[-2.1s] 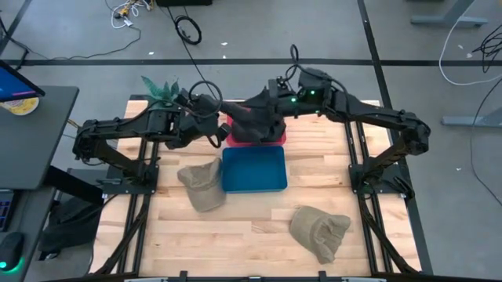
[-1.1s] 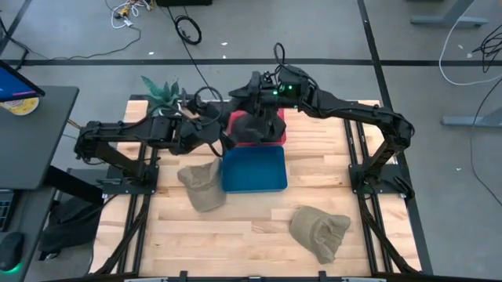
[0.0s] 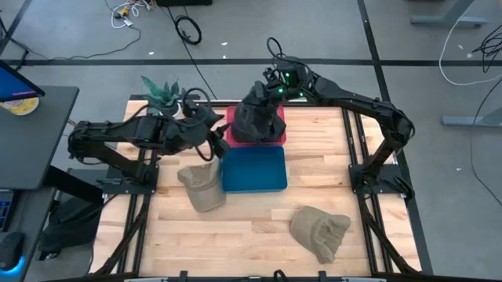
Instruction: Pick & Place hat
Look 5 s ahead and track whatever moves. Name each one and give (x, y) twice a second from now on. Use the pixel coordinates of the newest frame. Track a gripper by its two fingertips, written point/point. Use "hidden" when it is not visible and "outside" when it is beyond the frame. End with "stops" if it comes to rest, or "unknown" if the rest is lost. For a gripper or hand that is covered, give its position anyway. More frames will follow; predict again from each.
robot's left gripper: (224, 116)/(230, 124) (221, 117)/(227, 124) (217, 123)/(223, 129) (217, 122)/(223, 129) (212, 122)/(219, 128) (211, 127)/(217, 133) (229, 145)/(234, 151) (210, 150)/(214, 156) (203, 156)/(206, 162) (198, 168)/(201, 174) (195, 171)/(197, 176)
robot's right gripper: (243, 102)/(244, 102) (240, 118)/(240, 118) (245, 124)/(246, 123) (257, 123)/(259, 122) (256, 122)/(263, 120) (264, 110)/(274, 109) (282, 117)/(290, 114) (279, 127)/(287, 122) (268, 129)/(275, 124) (259, 148)/(265, 142) (250, 155)/(256, 149)

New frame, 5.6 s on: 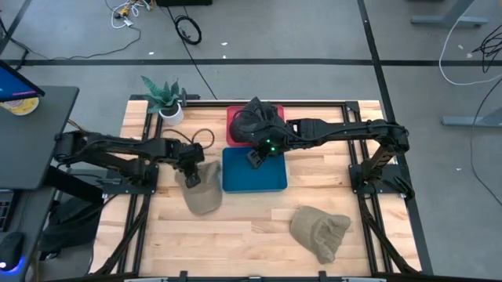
tan cap: (200, 187) (204, 164) (211, 155) (217, 164) (224, 170) (225, 167) (231, 167) (253, 162) (267, 149) (257, 156) (250, 164)
robot's left gripper: (197, 170)/(197, 171) (198, 152)/(198, 152) (197, 148)/(197, 148) (208, 152)/(208, 152) (215, 153)/(215, 153) (215, 153)/(215, 153) (215, 140)/(216, 146) (202, 123)/(205, 132) (196, 113)/(202, 119) stops
robot's right gripper: (248, 156)/(254, 150) (241, 161)/(246, 154) (225, 139)/(228, 124) (221, 146)/(223, 133) (219, 160)/(221, 151) (219, 160)/(219, 157) (221, 161)/(221, 161) (242, 160)/(242, 160) (260, 132)/(260, 132) (250, 145)/(250, 145) (238, 152)/(238, 152)

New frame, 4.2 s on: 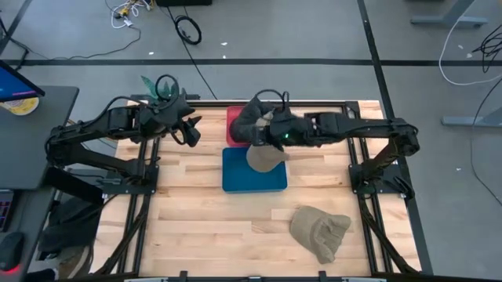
tan cap: (267, 146) (251, 163) (250, 165) (249, 167) (249, 168) (251, 168) stops
robot's right gripper: (257, 135)/(257, 135) (245, 147)/(245, 147) (235, 155)/(235, 155) (245, 158)/(245, 158) (257, 167)/(257, 167) (265, 172)/(265, 172) (271, 170)/(271, 170) (270, 167)/(271, 167) (269, 167)/(284, 162) (301, 200)/(320, 195) (322, 242)/(342, 241)

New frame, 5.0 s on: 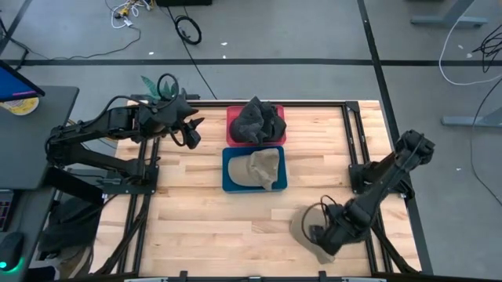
tan cap: (319, 233) (319, 233) (312, 226) (306, 220) (299, 213) (290, 178) (273, 161) (252, 166) (250, 162) (248, 162) (246, 168)
robot's left gripper: (199, 111)/(204, 118) (200, 112)/(205, 119) (202, 113)/(207, 120) (214, 103)/(219, 108) (244, 111)/(249, 115) (250, 116)/(254, 121) (243, 122)/(245, 131) (225, 131)/(226, 140) (223, 133)/(224, 142) (223, 133)/(224, 142) (216, 134)/(218, 141)
robot's right gripper: (322, 242)/(342, 241) (329, 239)/(348, 238) (329, 238)/(347, 237) (335, 232)/(338, 230) (313, 210)/(313, 210) (304, 188)/(304, 188) (282, 160)/(282, 160) (260, 169)/(260, 169) (251, 162)/(251, 161) (245, 158)/(245, 158) (250, 164)/(250, 164)

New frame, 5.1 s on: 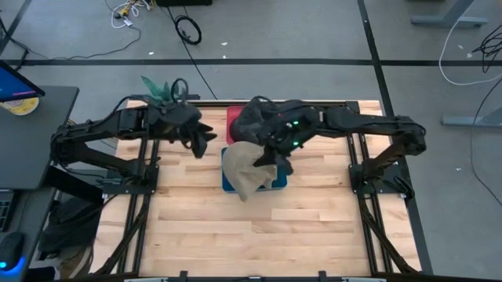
tan cap: (246, 168) (249, 155) (247, 164) (246, 170) (250, 162) (250, 157) (238, 157) (251, 157) (249, 159) (246, 165) (248, 174)
robot's left gripper: (213, 130)/(217, 137) (224, 139)/(226, 140) (222, 136)/(224, 136) (234, 147)/(236, 147) (238, 153)/(239, 154) (236, 152)/(236, 153) (219, 152)/(219, 153) (228, 147)/(228, 148) (234, 159)/(234, 159) (231, 167)/(231, 167) (234, 171)/(234, 171)
robot's right gripper: (254, 164)/(254, 164) (261, 151)/(261, 151) (263, 160)/(263, 160) (262, 163)/(262, 163) (262, 161)/(261, 159) (271, 163)/(272, 152) (283, 160)/(290, 144) (305, 162)/(312, 148) (296, 160)/(302, 147) (289, 158)/(294, 146) (287, 157)/(293, 144)

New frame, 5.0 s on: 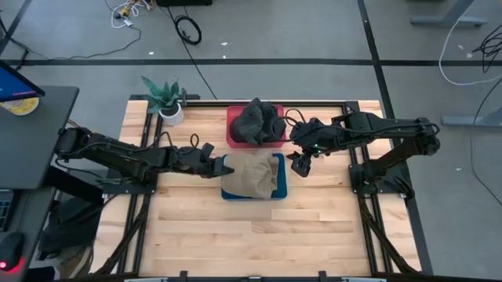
tan cap: (253, 175) (253, 175) (253, 173) (254, 174) (258, 174) (259, 165) (259, 159) stops
tan cap: (248, 174) (243, 173) (243, 169) (248, 170) (255, 173) (254, 166) (252, 160) stops
blue bin: (253, 176) (253, 176) (253, 173) (254, 174) (259, 175) (261, 166) (260, 160) stops
robot's left gripper: (234, 171)/(234, 171) (228, 168)/(228, 168) (229, 167)/(229, 167) (234, 169)/(234, 169) (242, 172)/(242, 172) (236, 168)/(236, 167) (234, 154)/(234, 153) (229, 155)/(233, 154) (237, 151)/(244, 150) (232, 149)/(241, 151) (233, 147)/(241, 151)
robot's right gripper: (287, 157)/(293, 144) (285, 156)/(291, 142) (282, 153)/(288, 140) (281, 158)/(287, 146) (283, 160)/(289, 147) (277, 158)/(283, 146) (276, 158)/(282, 146) (274, 161)/(279, 148) (276, 164)/(281, 152) stops

